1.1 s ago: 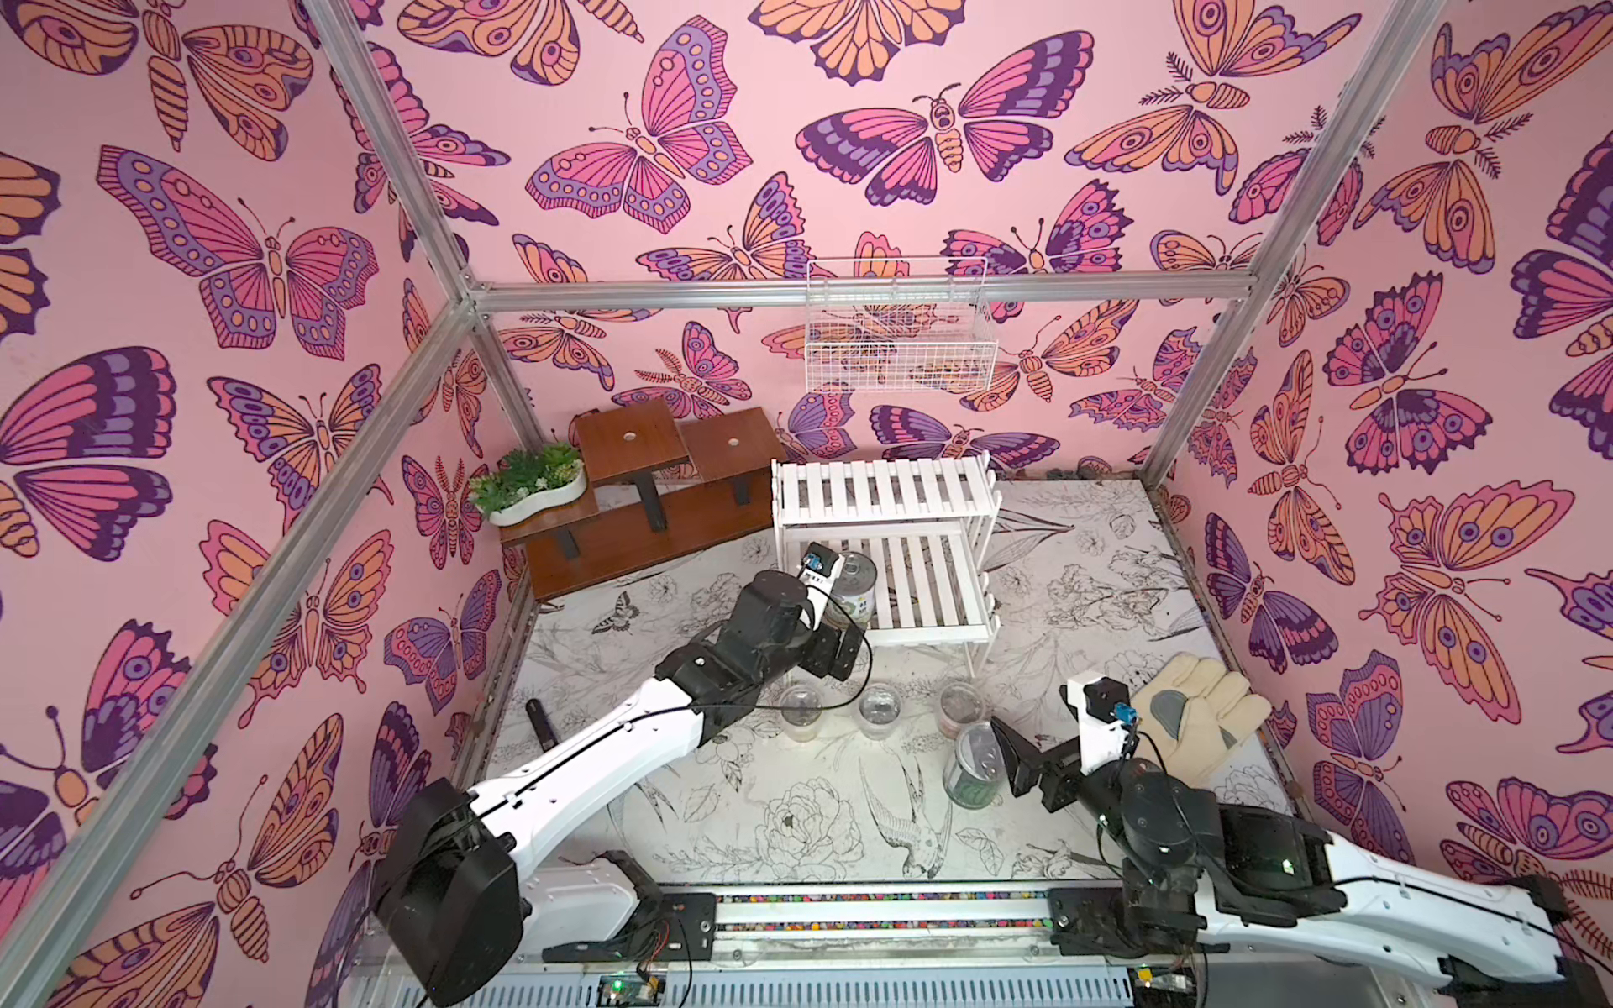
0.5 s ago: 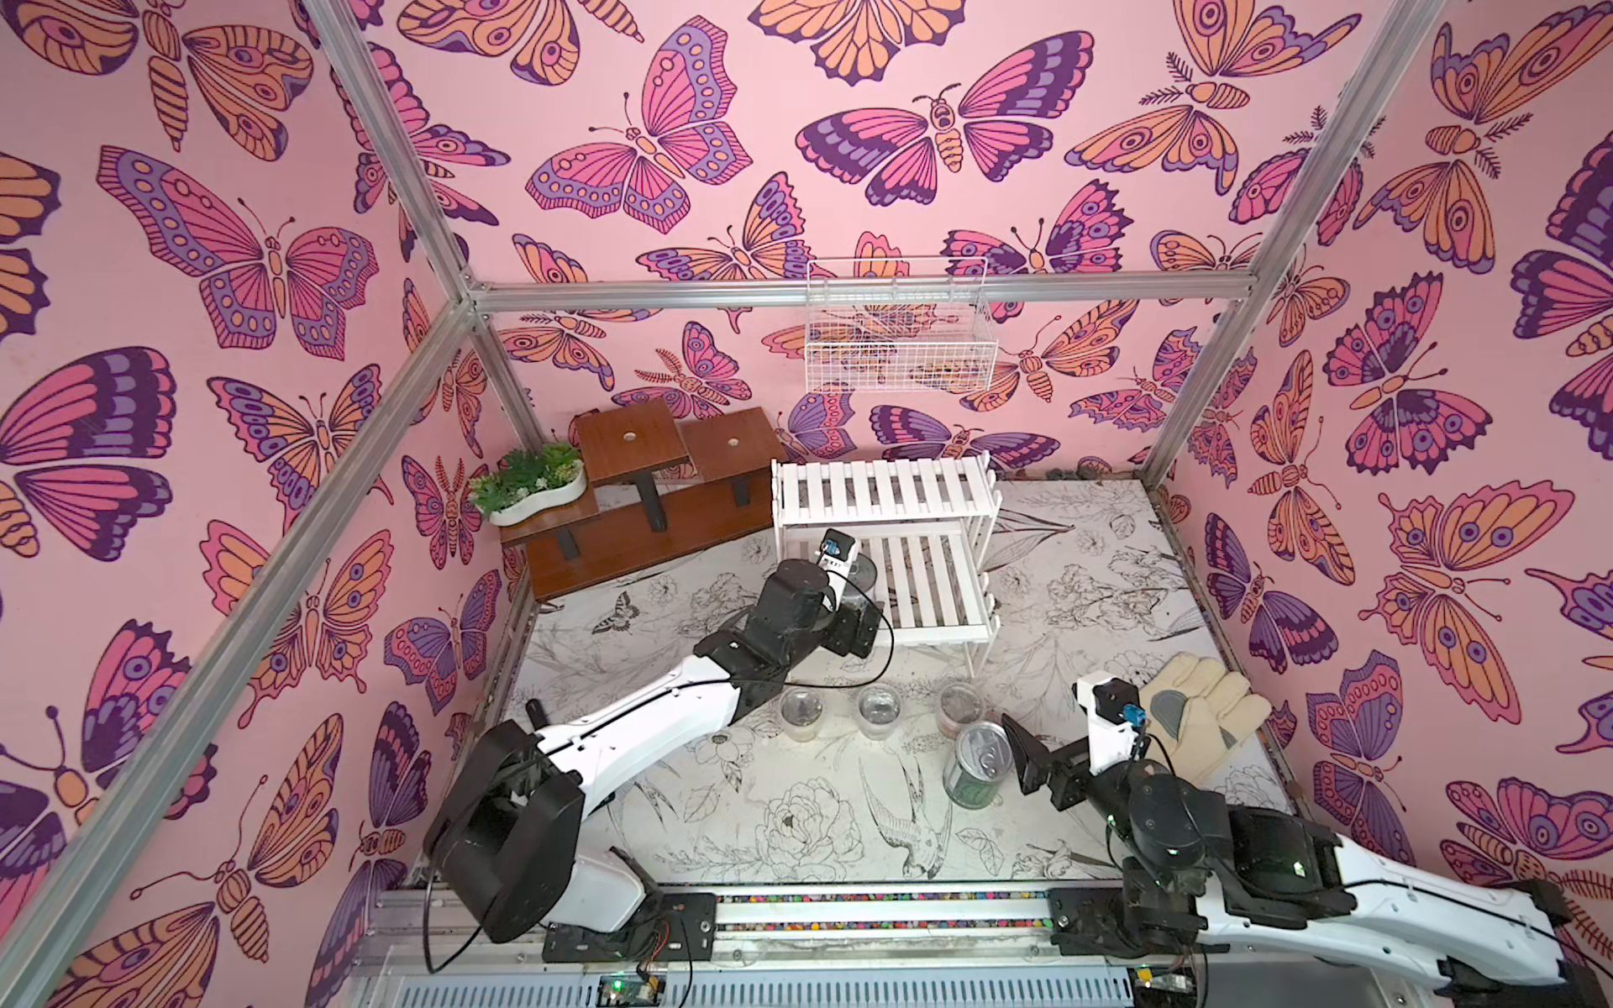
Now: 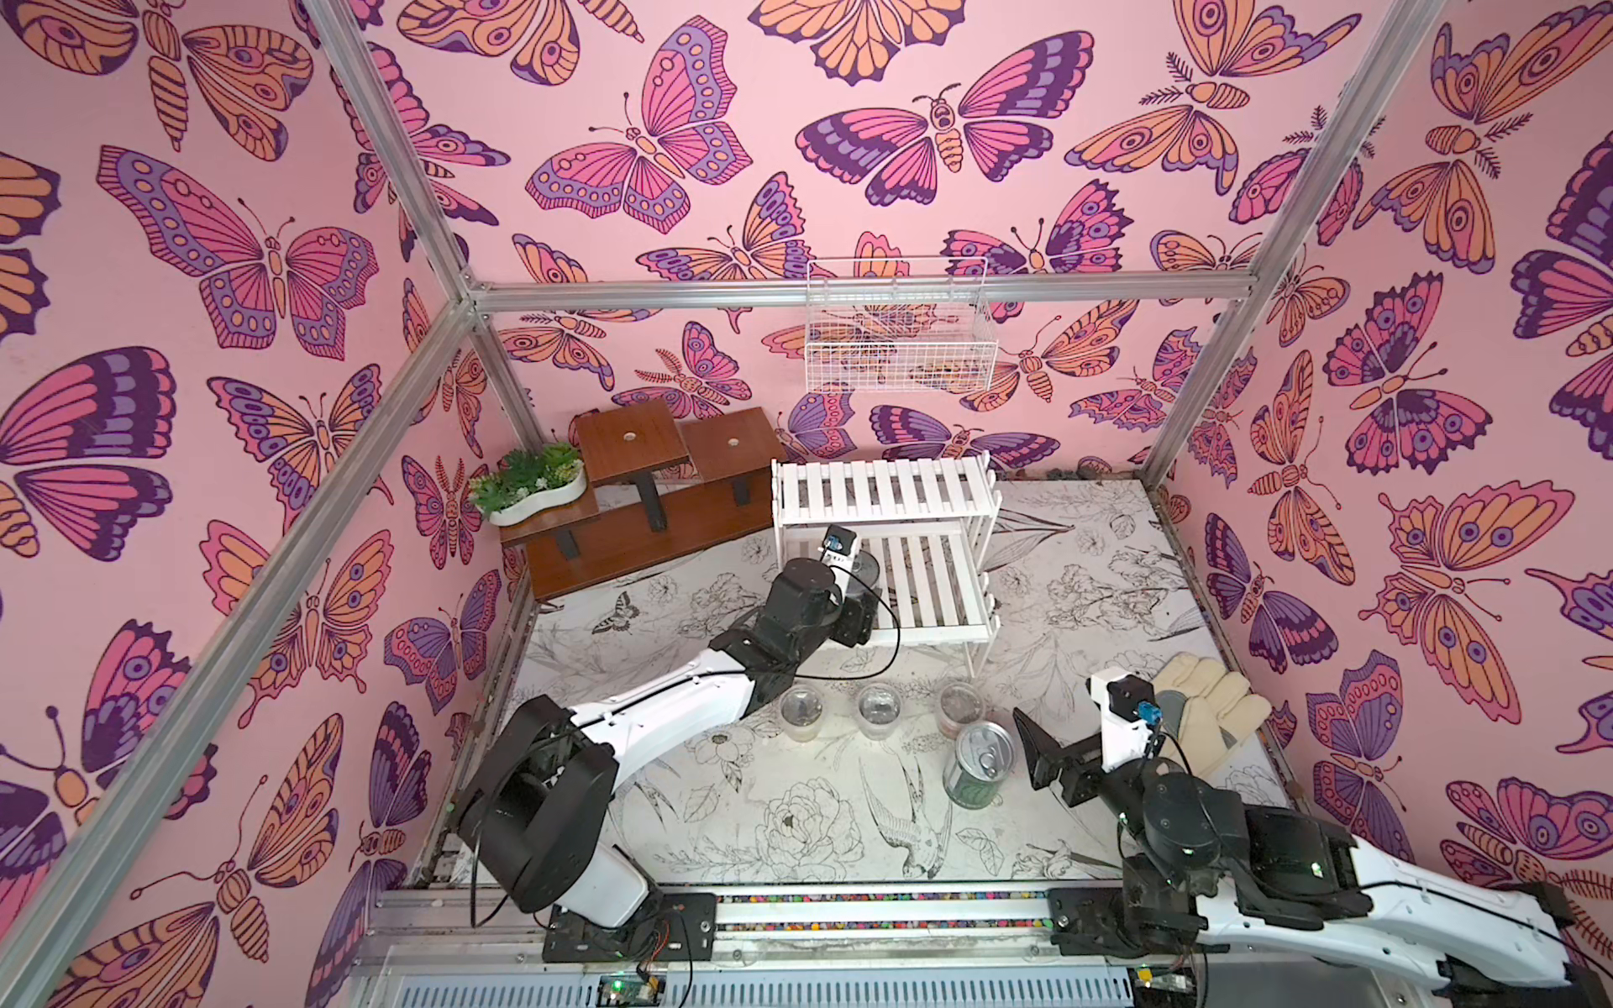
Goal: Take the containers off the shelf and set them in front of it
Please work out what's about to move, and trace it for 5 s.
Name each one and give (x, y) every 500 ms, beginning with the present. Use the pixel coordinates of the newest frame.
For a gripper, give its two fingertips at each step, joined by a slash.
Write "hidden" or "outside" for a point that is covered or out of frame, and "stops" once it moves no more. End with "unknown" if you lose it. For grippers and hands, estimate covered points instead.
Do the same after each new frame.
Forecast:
grey-lidded tin can: (854, 585) (857, 585) (861, 605) (862, 663) (875, 728) (885, 754) stops
robot's left gripper: (836, 575)/(881, 593) (838, 577)/(882, 596) (842, 588)/(887, 614) (844, 641)/(887, 678) (857, 715)/(895, 760) (869, 735)/(906, 777) (874, 741)/(910, 780) (872, 734)/(914, 777) (869, 723)/(919, 774) (842, 690)/(899, 740) (745, 642)/(815, 671)
robot's right gripper: (1013, 712)/(1083, 684) (1016, 705)/(1088, 679) (995, 697)/(1064, 672) (991, 696)/(1058, 670) (993, 694)/(1059, 669) (996, 691)/(1063, 667) (998, 692)/(1064, 668) (999, 692)/(1065, 668) (1000, 691)/(1067, 668) (1007, 683)/(1076, 664) (1058, 642)/(1132, 648)

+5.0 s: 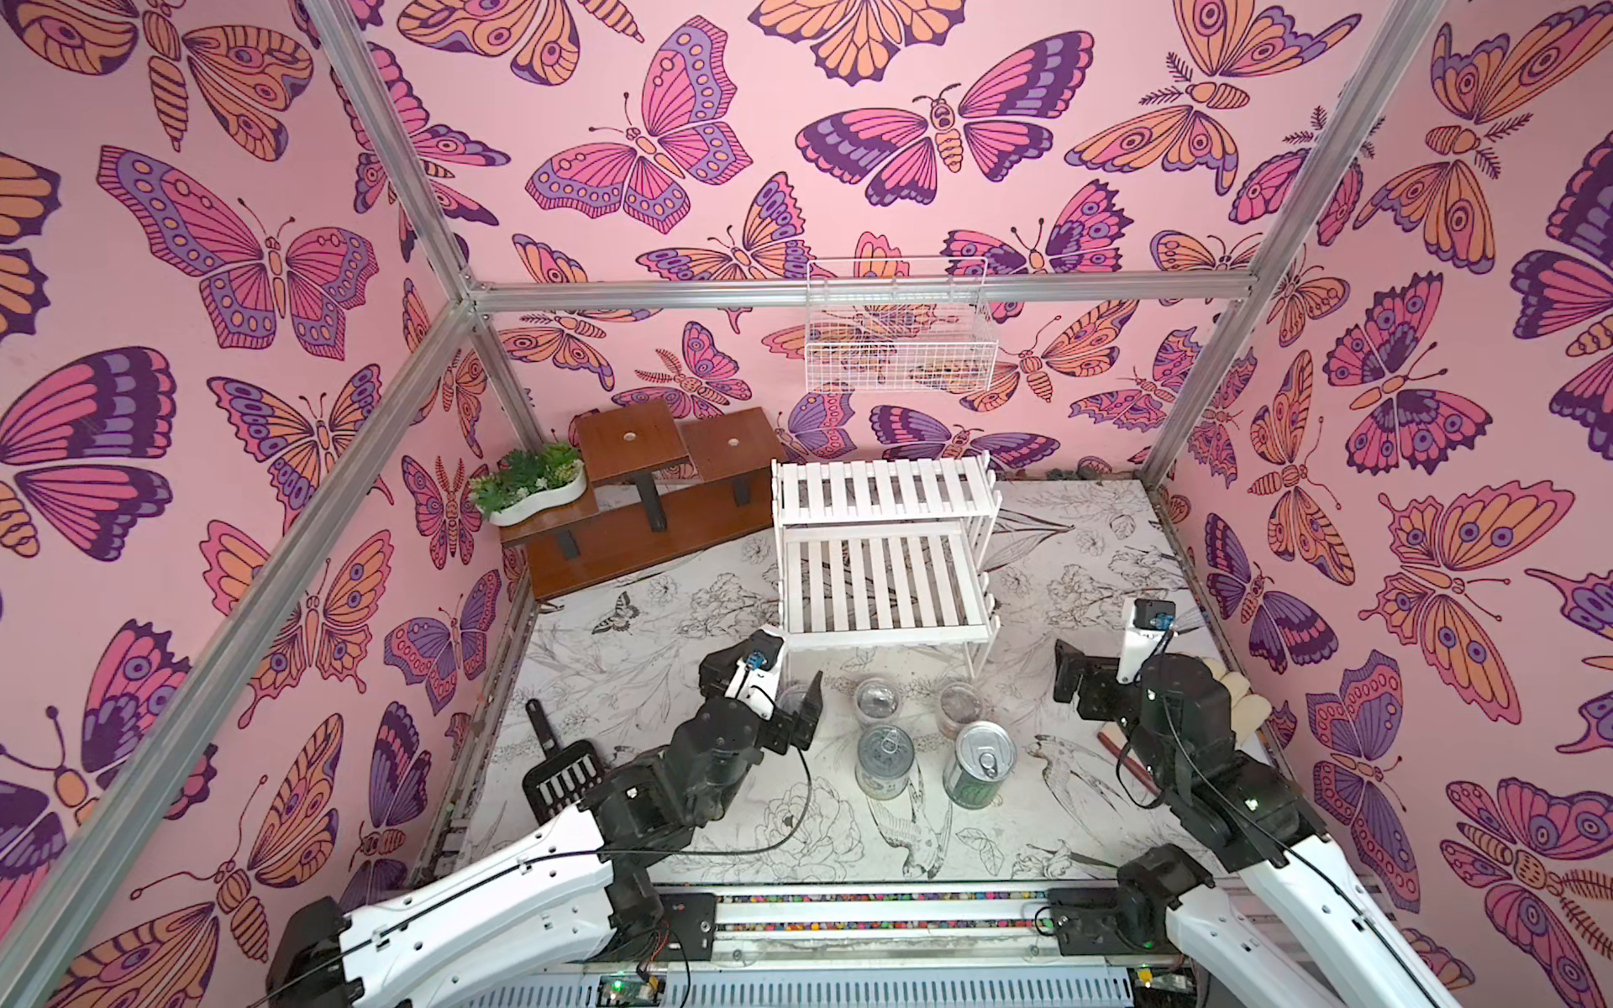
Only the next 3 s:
robot's left gripper: (749, 644)/(819, 674) (682, 623)/(756, 632) (652, 600)/(723, 599) (606, 613)/(675, 602) (598, 632)/(659, 616) stops
robot's right gripper: (1057, 644)/(1131, 649) (1062, 618)/(1137, 626) (1063, 617)/(1134, 623) (1065, 618)/(1135, 622) (1075, 620)/(1144, 628) stops

